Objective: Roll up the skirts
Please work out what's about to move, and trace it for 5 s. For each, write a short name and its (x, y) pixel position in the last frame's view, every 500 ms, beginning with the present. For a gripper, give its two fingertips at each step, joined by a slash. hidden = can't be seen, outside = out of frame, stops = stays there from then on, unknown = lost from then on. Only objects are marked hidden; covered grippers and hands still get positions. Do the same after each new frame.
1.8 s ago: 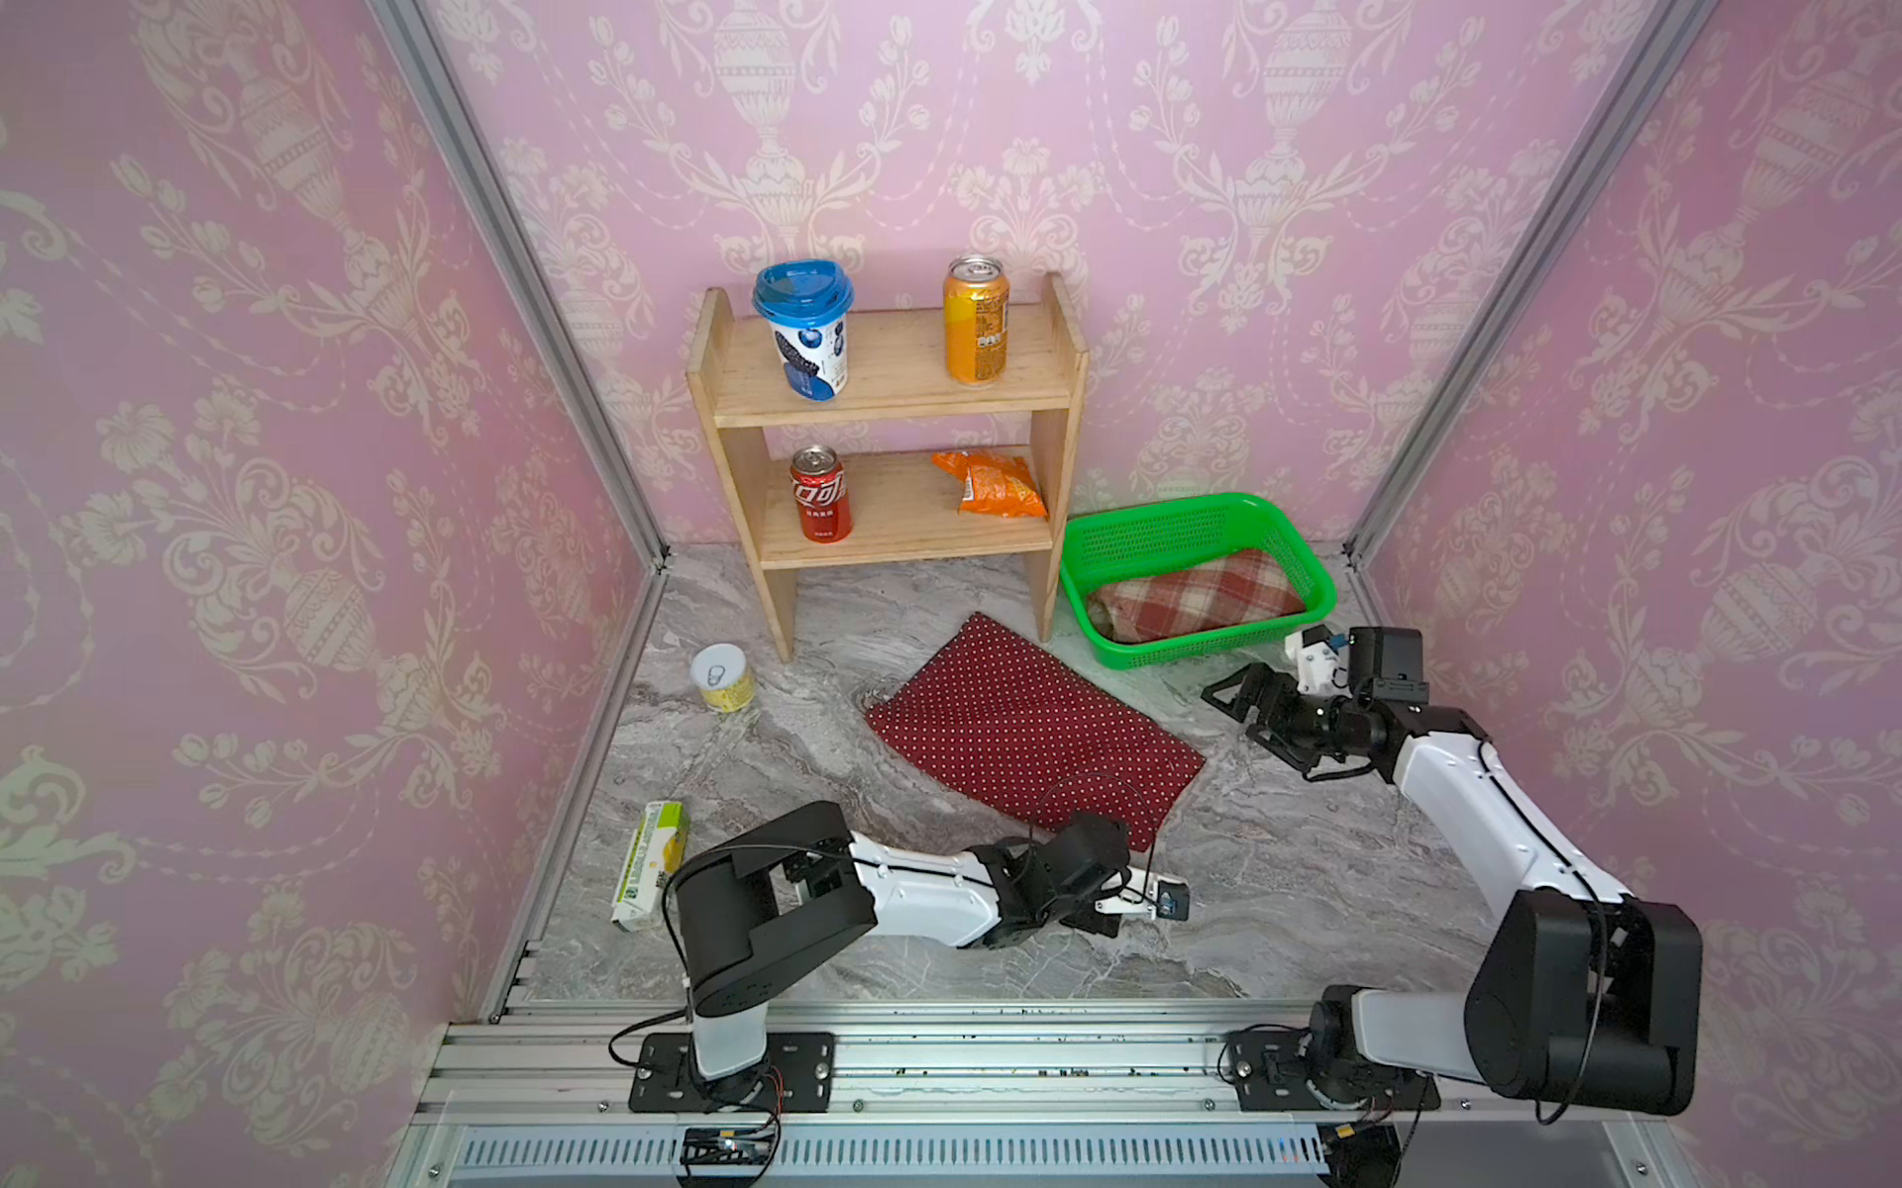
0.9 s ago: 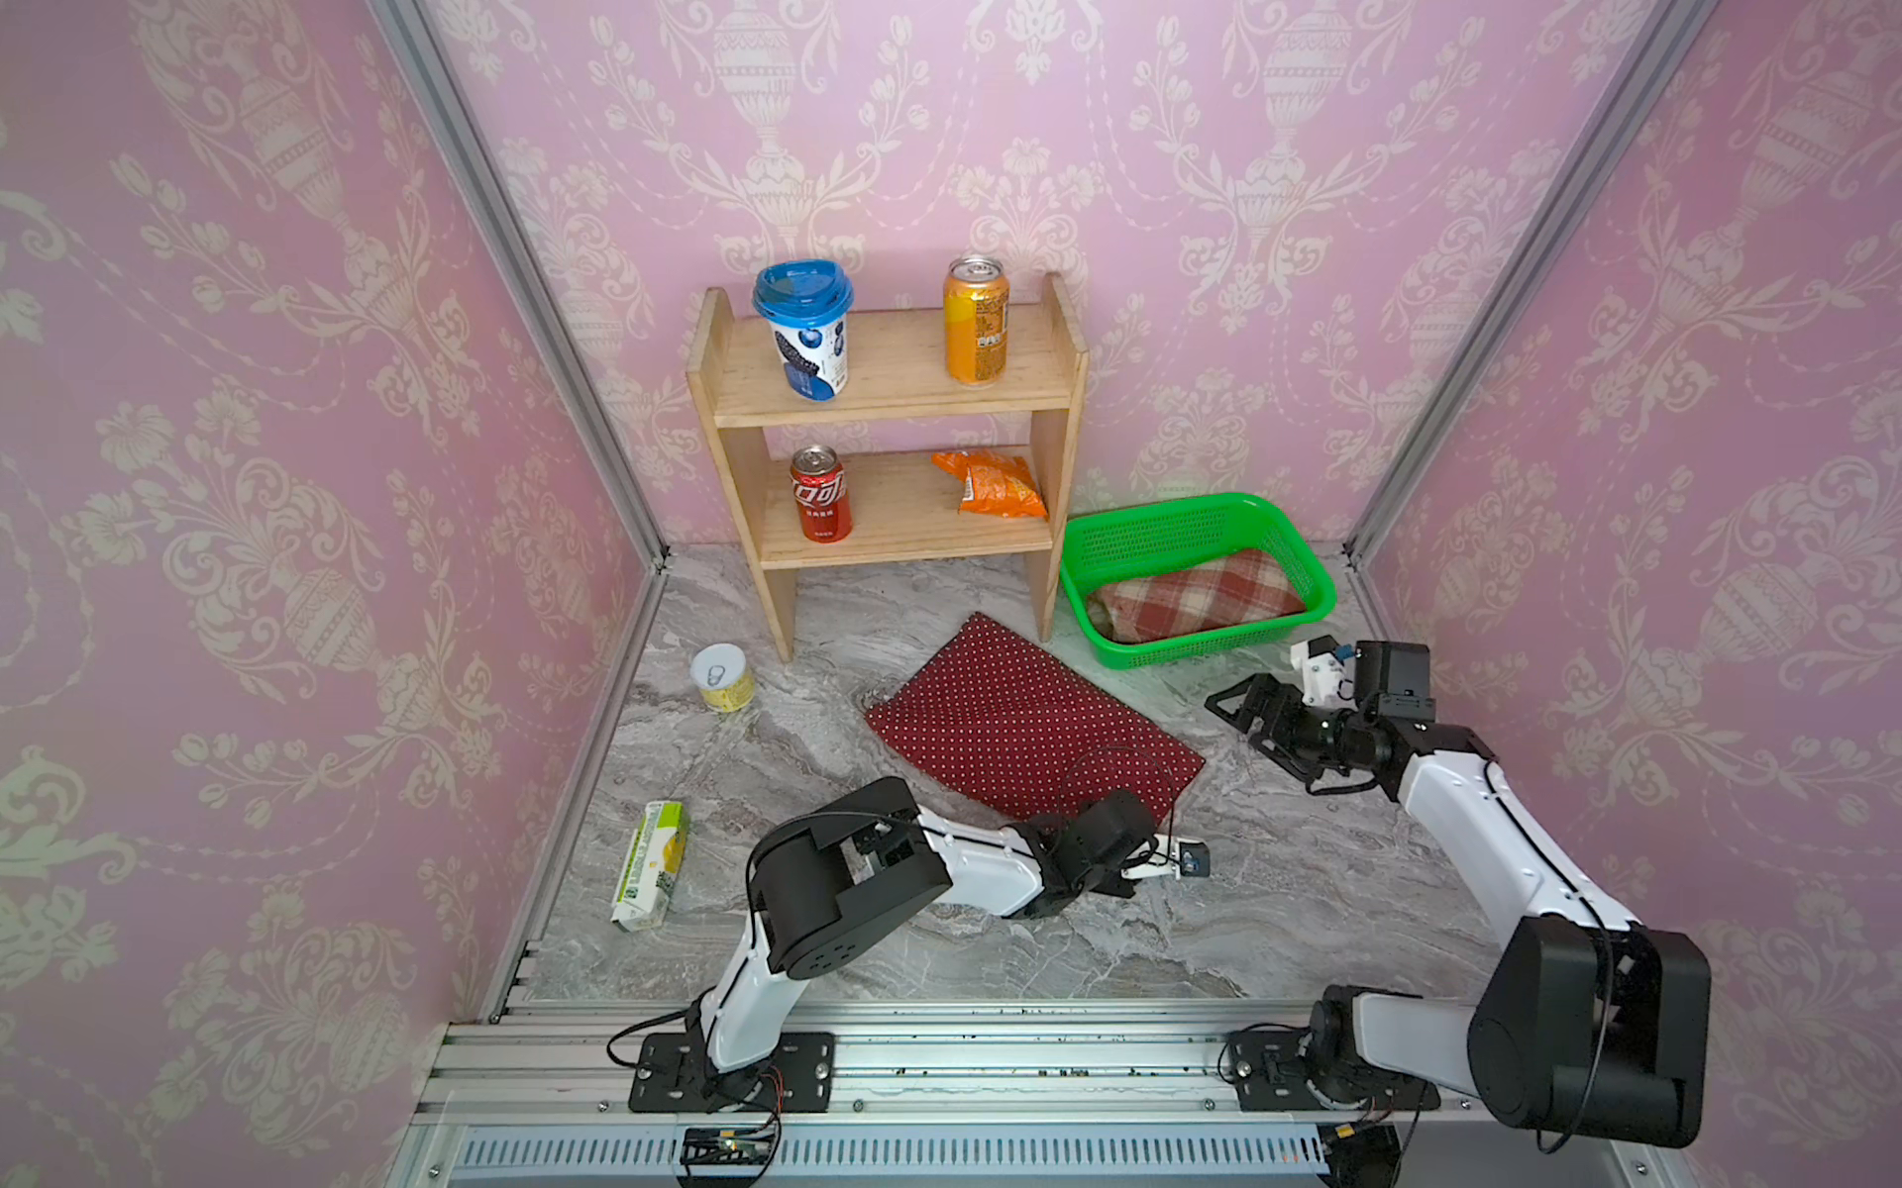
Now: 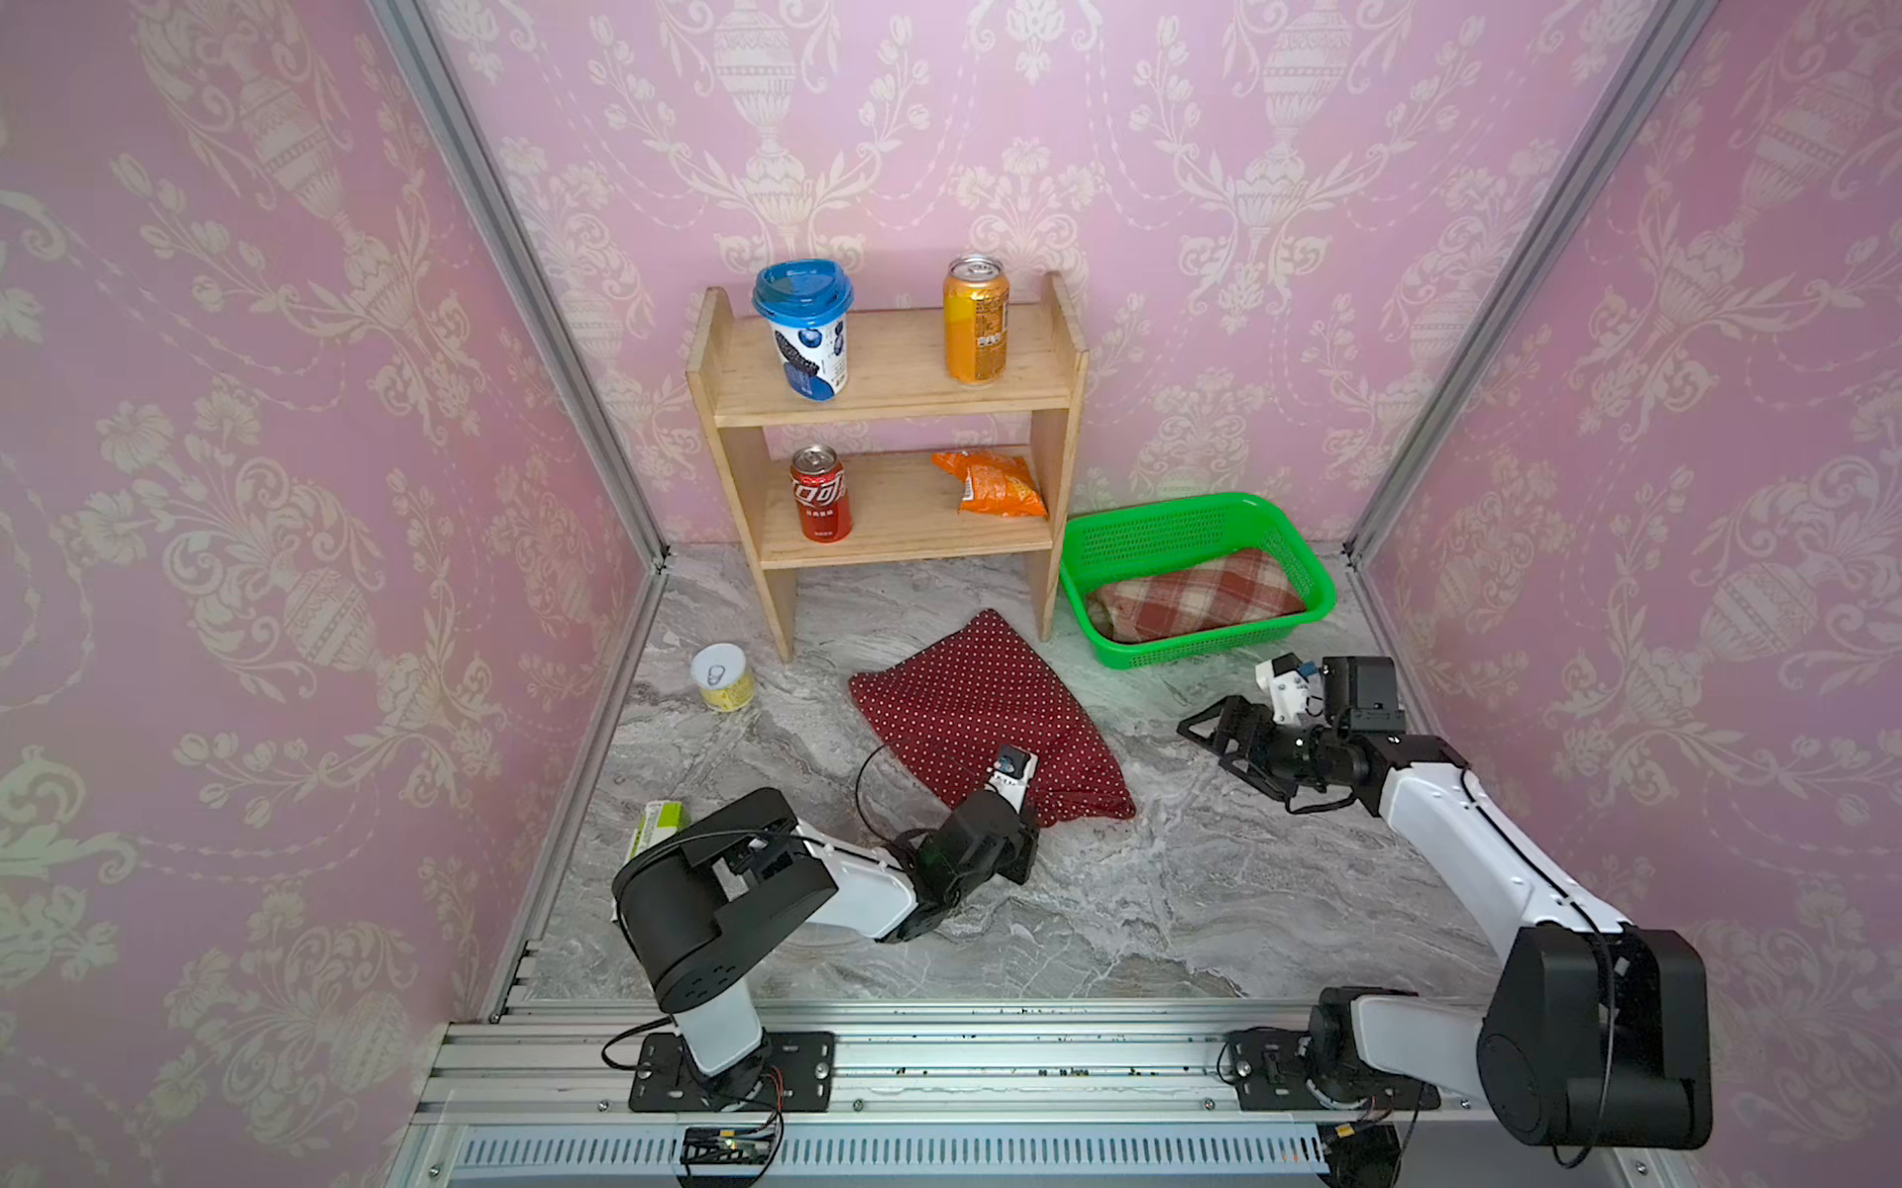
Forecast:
red polka-dot skirt: (990, 722) (978, 716) (970, 711) (963, 706) (960, 702) (972, 710) (992, 717) (1011, 721) (1026, 729) stops
robot's left gripper: (1026, 809)/(1033, 812) (994, 772)/(1002, 773) (992, 771)/(1003, 771) (985, 762)/(1007, 760) (962, 754)/(1010, 762) (1021, 782)/(1065, 844) (1022, 775)/(1061, 834) (1063, 787)/(1066, 792) (1084, 780)/(1089, 785) (1078, 784)/(1082, 785) (1068, 784)/(1079, 784)
robot's right gripper: (1180, 727)/(1219, 760) (1140, 778)/(1182, 802) (1091, 777)/(1134, 798) (1053, 728)/(1074, 740) (1068, 734)/(1070, 736) (1084, 743)/(1087, 744) (1107, 741)/(1110, 742) (1117, 743)/(1143, 755) (1131, 774)/(1175, 802) (1113, 747)/(1148, 774) (1098, 732)/(1114, 745)

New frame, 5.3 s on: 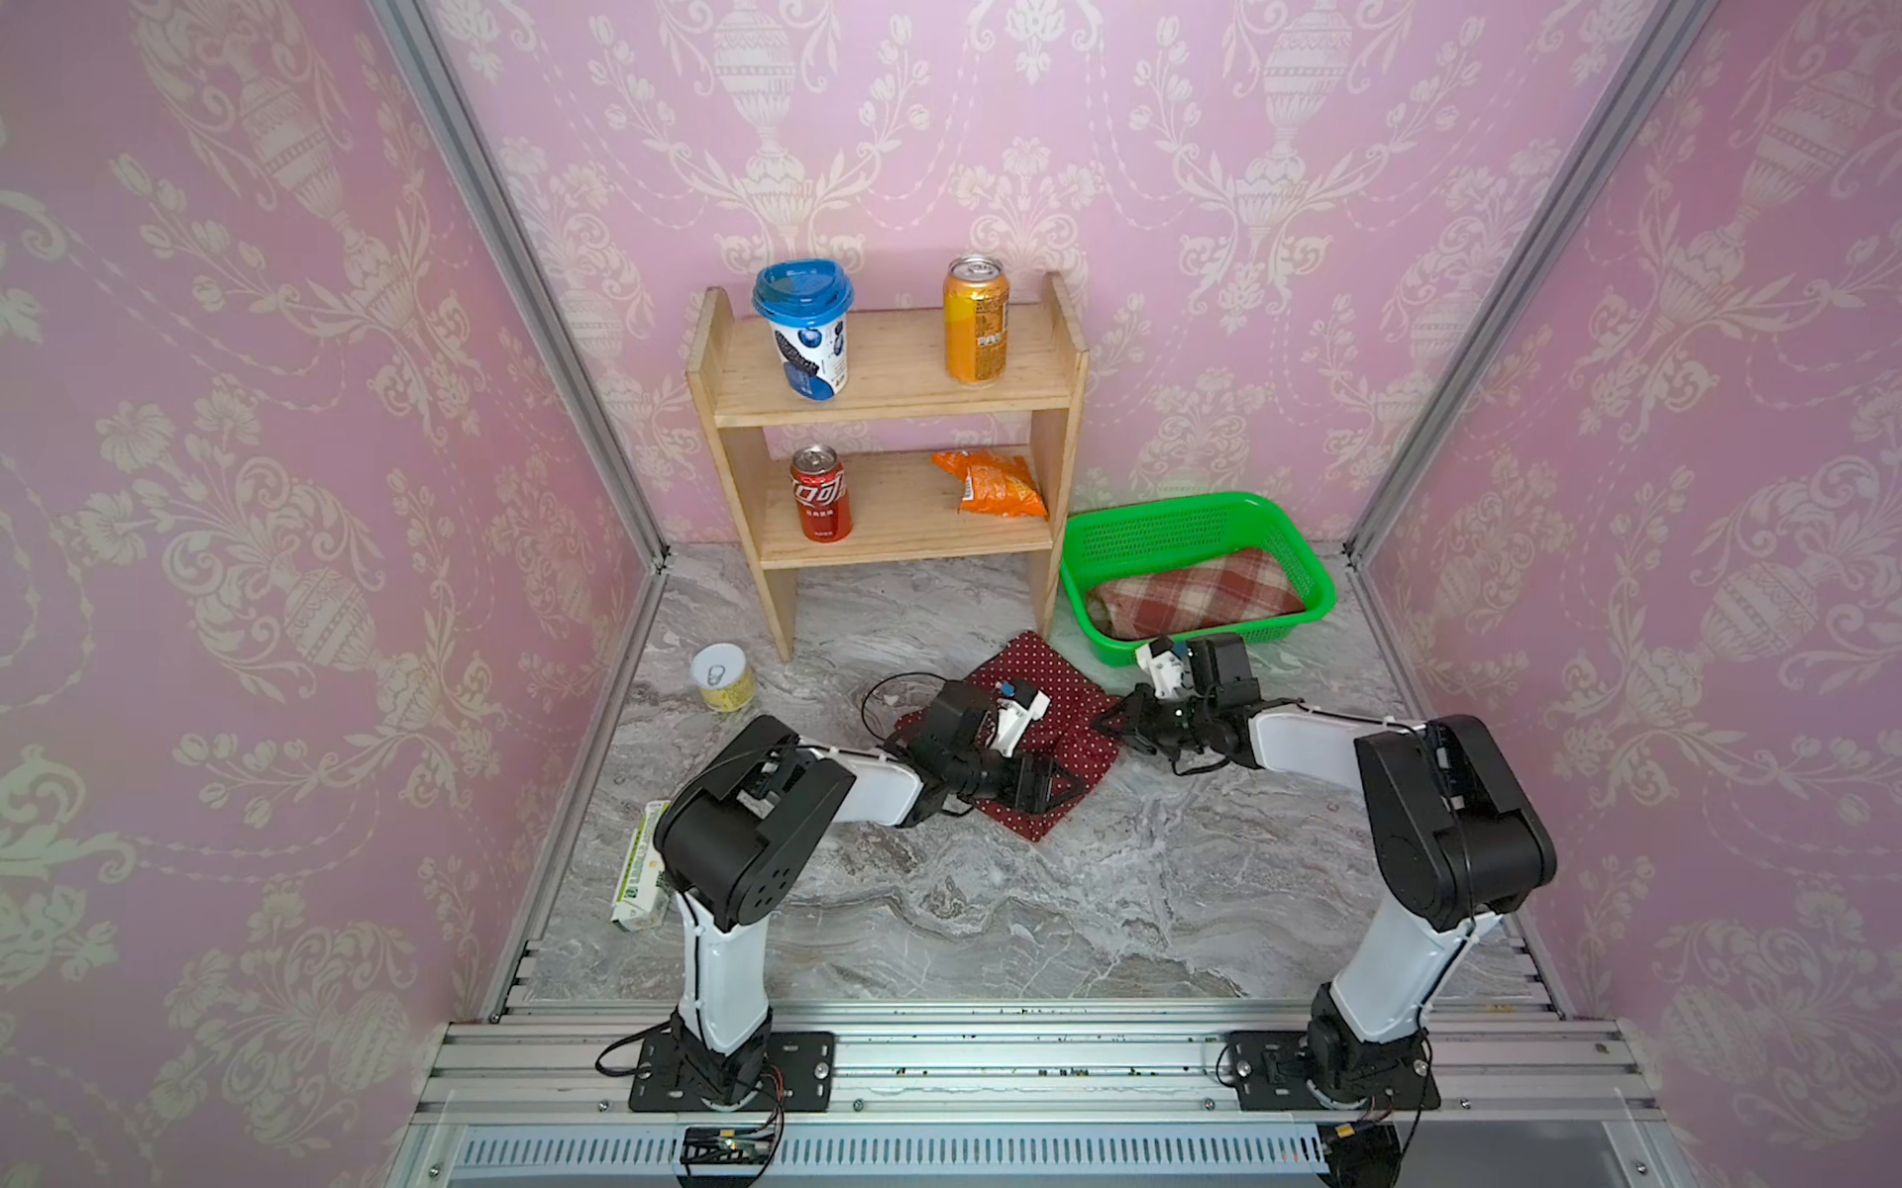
robot's left gripper: (1046, 778)/(1084, 790) (1039, 774)/(1087, 840) (1067, 786)/(1108, 852) (1075, 787)/(1079, 793) (1084, 782)/(1090, 786) (1097, 811)/(1102, 813) (1082, 794)/(1092, 796) (1025, 755)/(1081, 787) (1087, 797)/(1116, 876) (1095, 796)/(1106, 824) (1084, 804)/(1091, 816)
robot's right gripper: (1094, 722)/(1097, 724) (1099, 748)/(1103, 750) (1103, 752)/(1107, 754) (1107, 741)/(1127, 754) (1118, 739)/(1160, 770) (1106, 739)/(1140, 773) (1094, 747)/(1116, 762) (1106, 756)/(1109, 757) (1110, 753)/(1113, 755) (1113, 754)/(1117, 756) (1120, 745)/(1162, 777)

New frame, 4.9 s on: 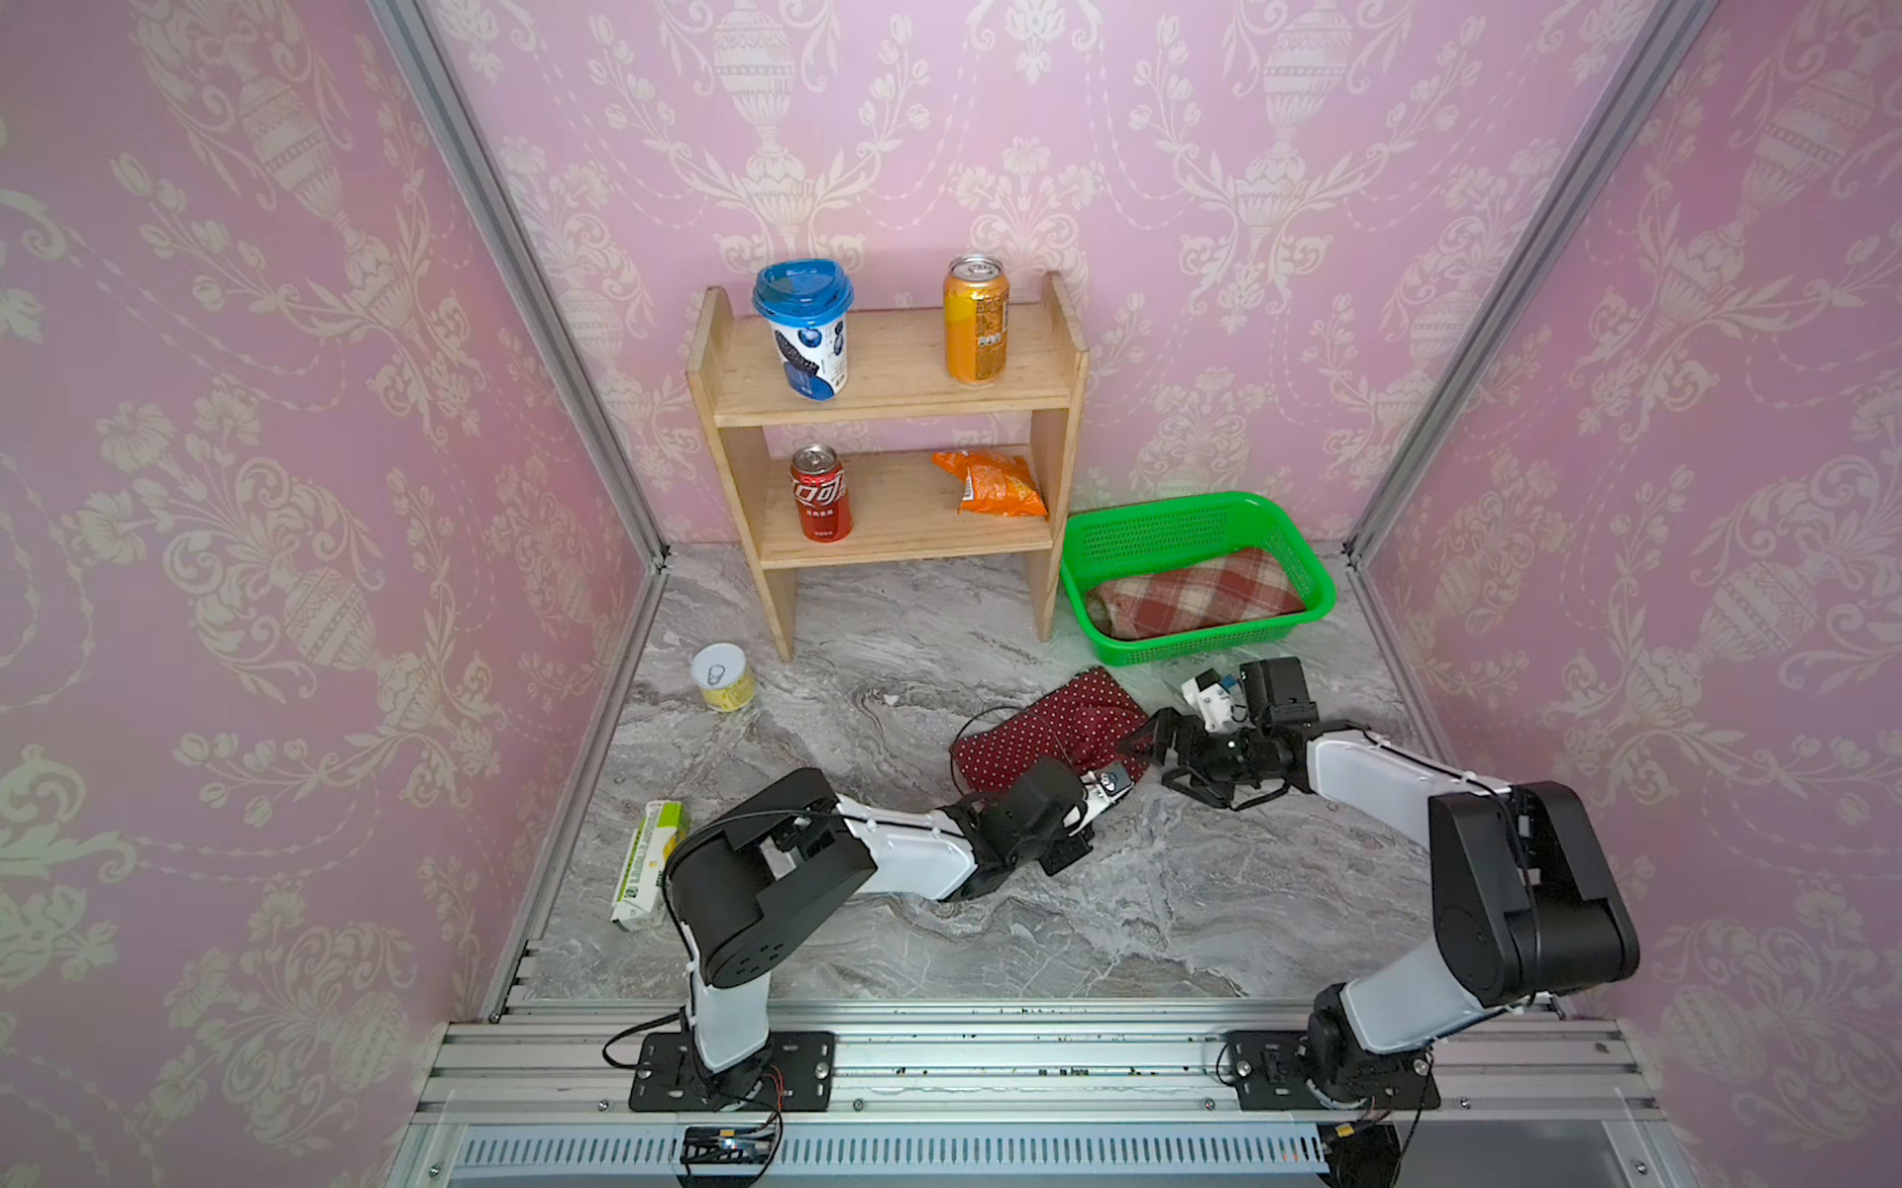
red polka-dot skirt: (1055, 742) (1073, 769) (1076, 769) (1080, 773) (1086, 781) (1082, 773) (1087, 762) (1098, 762) stops
robot's left gripper: (1081, 803)/(1088, 815) (1099, 797)/(1106, 805) (1088, 792)/(1095, 796) (1039, 746)/(1082, 769) (1119, 785)/(1156, 861) (1106, 771)/(1136, 827) (1103, 789)/(1112, 801) (1090, 777)/(1100, 783) (1107, 781)/(1116, 784) (1099, 765)/(1126, 772) (1103, 745)/(1151, 811)
robot's right gripper: (1118, 747)/(1160, 780) (1128, 753)/(1164, 784) (1109, 739)/(1134, 764) (1122, 747)/(1125, 749) (1129, 763)/(1132, 765) (1133, 766)/(1135, 767) (1133, 766)/(1167, 793) (1151, 778)/(1189, 814) (1132, 735)/(1156, 769) (1127, 737)/(1128, 739) (1131, 745)/(1134, 749)

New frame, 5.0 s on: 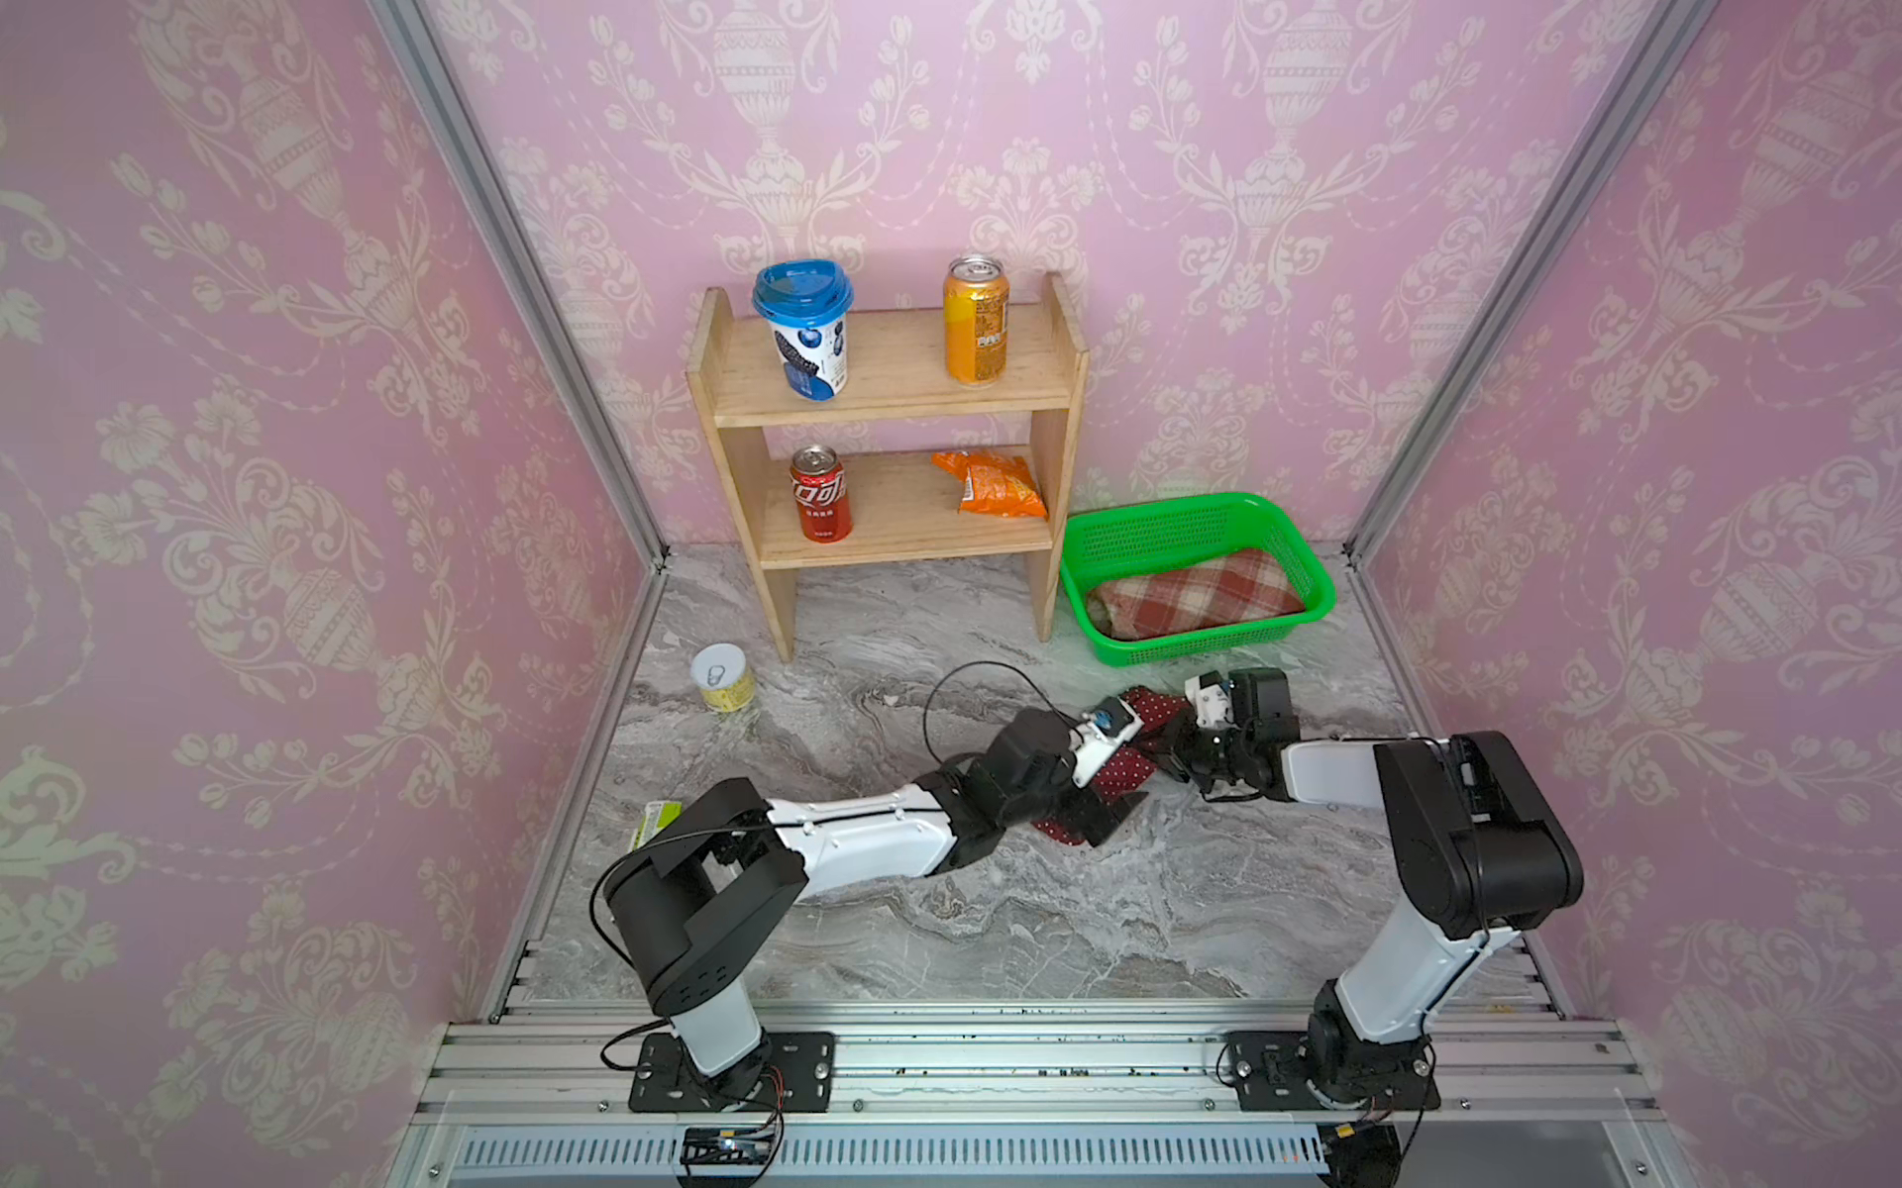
red polka-dot skirt: (1106, 760) (1107, 763) (1117, 762) (1123, 757) (1141, 766) (1146, 761) (1154, 743) (1173, 660) (1182, 513) (1159, 544) (1159, 544)
robot's left gripper: (1091, 735)/(1141, 795) (1108, 772)/(1141, 842) (1118, 785)/(1126, 798) (1120, 771)/(1131, 780) (1141, 781)/(1151, 786) (1152, 775)/(1160, 777) (1146, 768)/(1169, 768) (1040, 671)/(1101, 702) (993, 727)/(1067, 776) (953, 743)/(1028, 791) (938, 750)/(1011, 797)
robot's right gripper: (1131, 745)/(1134, 748) (1136, 760)/(1139, 763) (1143, 754)/(1176, 784) (1141, 765)/(1173, 807) (1136, 742)/(1155, 782) (1135, 737)/(1151, 772) (1142, 746)/(1146, 755) (1173, 639)/(1178, 652) (1184, 493)/(1183, 508) (1155, 516)/(1157, 556) (1176, 496)/(1187, 555)

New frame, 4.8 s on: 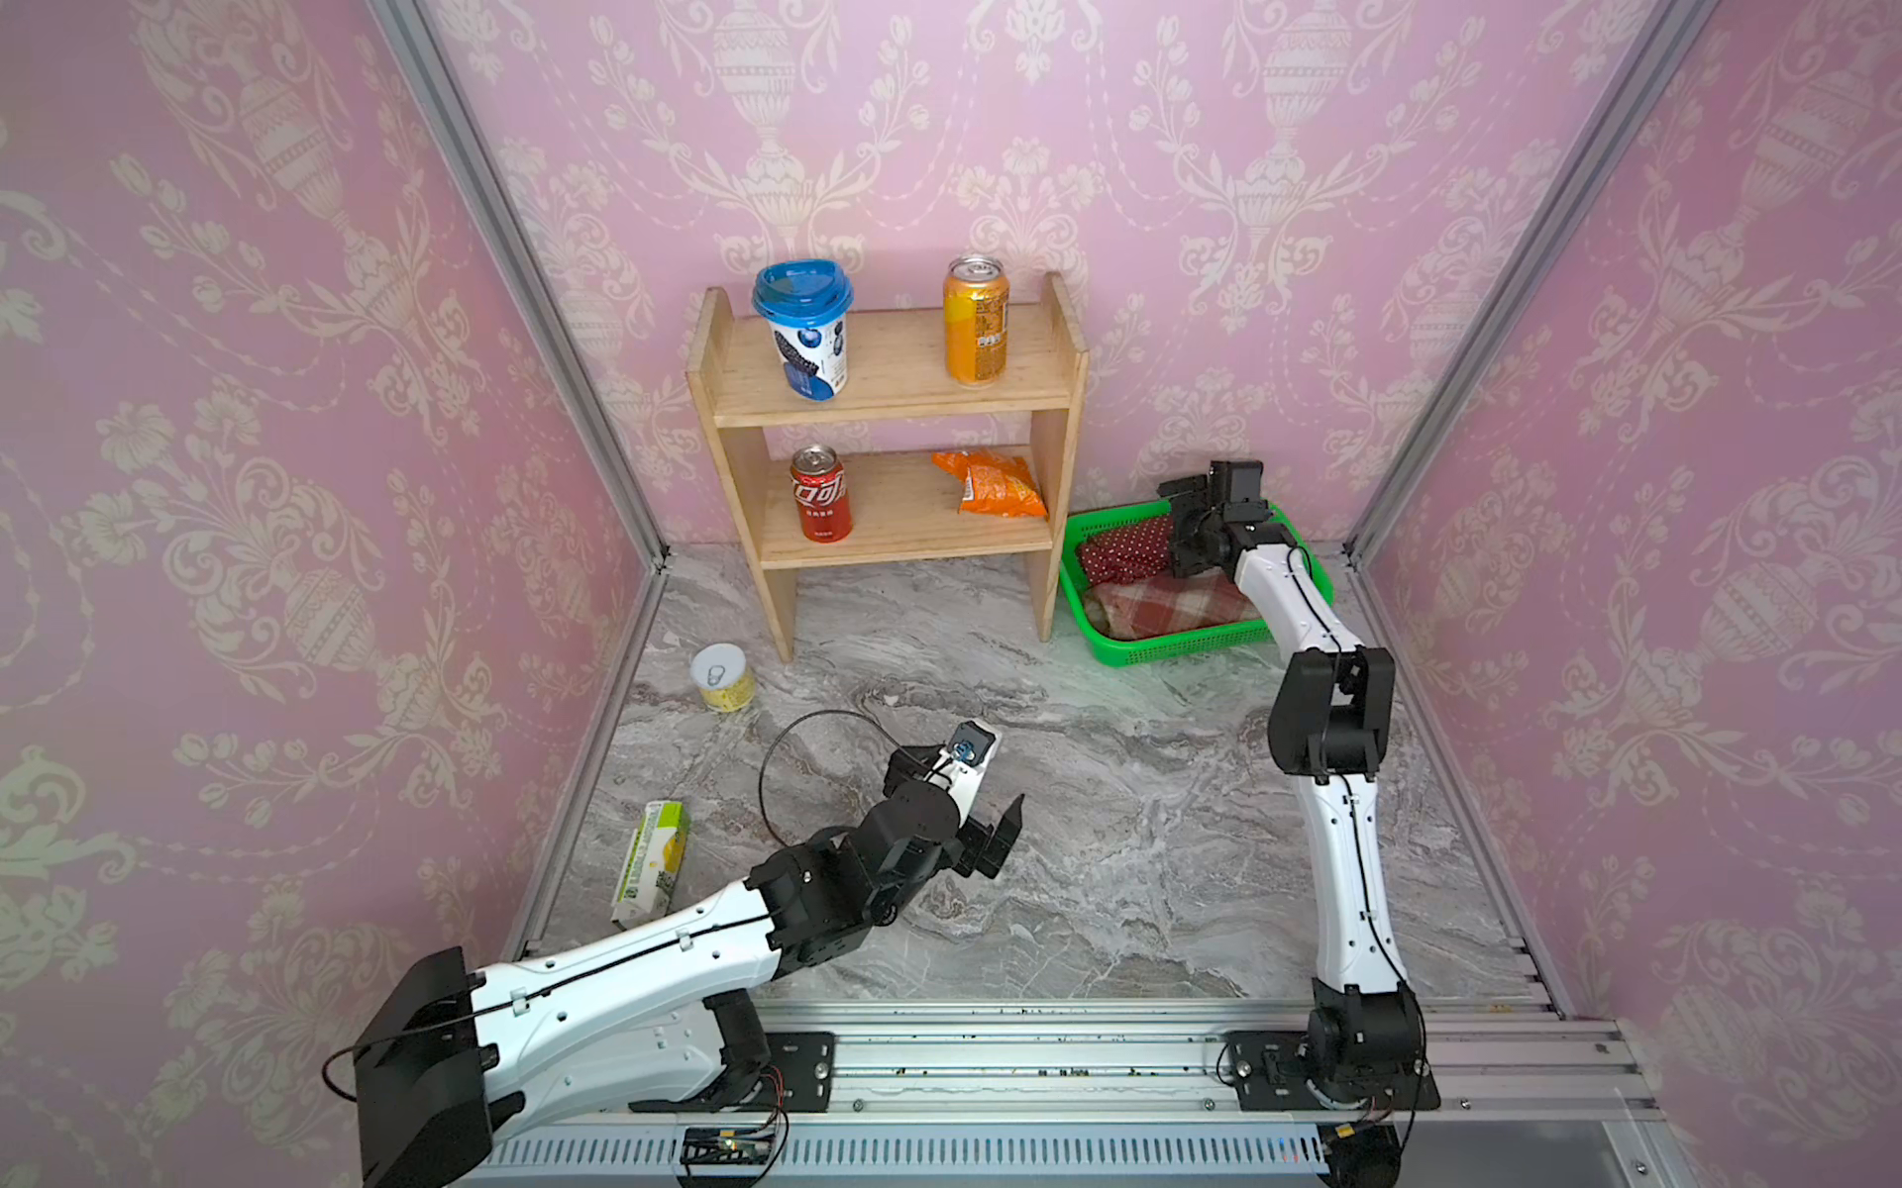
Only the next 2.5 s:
robot's left gripper: (946, 751)/(1019, 800) (929, 748)/(1004, 790) (835, 702)/(915, 715) (734, 722)/(810, 716) (730, 708)/(803, 705) (712, 725)/(786, 714)
robot's right gripper: (1166, 489)/(1173, 548) (1182, 517)/(1201, 575) (1217, 532)/(1266, 582) (1242, 720)/(1315, 744) (1233, 707)/(1306, 719) (1208, 707)/(1279, 709)

